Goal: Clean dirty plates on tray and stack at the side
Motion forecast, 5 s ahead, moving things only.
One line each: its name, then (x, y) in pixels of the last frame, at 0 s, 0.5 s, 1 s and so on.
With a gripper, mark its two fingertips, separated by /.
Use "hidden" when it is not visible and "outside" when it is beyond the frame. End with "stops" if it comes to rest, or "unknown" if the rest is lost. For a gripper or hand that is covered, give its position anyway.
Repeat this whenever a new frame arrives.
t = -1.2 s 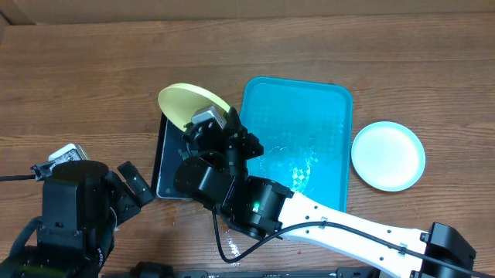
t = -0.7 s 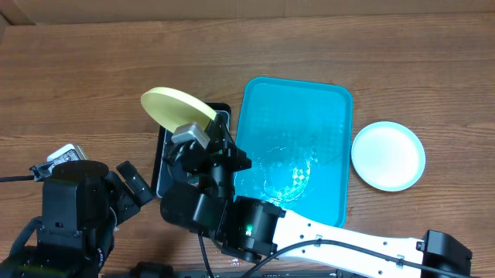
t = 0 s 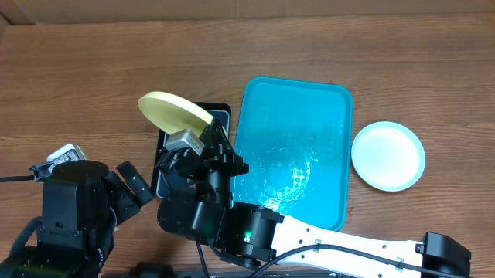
yellow plate: (178, 117) (208, 108) (286, 97) (378, 128) (390, 155) stops
robot's right gripper: (219, 122)/(219, 122) (258, 98)/(258, 98) (325, 98)/(325, 98) (429, 161)/(429, 161) (409, 170)/(417, 182) (358, 139)/(384, 147) (339, 170)/(371, 165) (381, 145)/(427, 145) (374, 158)/(415, 159) (365, 155)/(403, 154) (365, 155)/(403, 154)

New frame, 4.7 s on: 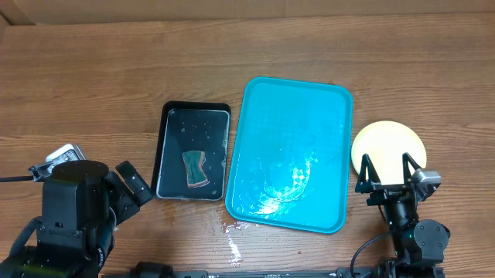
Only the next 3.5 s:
robot's left gripper: (86, 201)/(132, 170) (86, 201)/(132, 170) (87, 145)/(135, 124) (137, 150)/(181, 152) (152, 157)/(191, 163) (157, 162)/(195, 166) stops

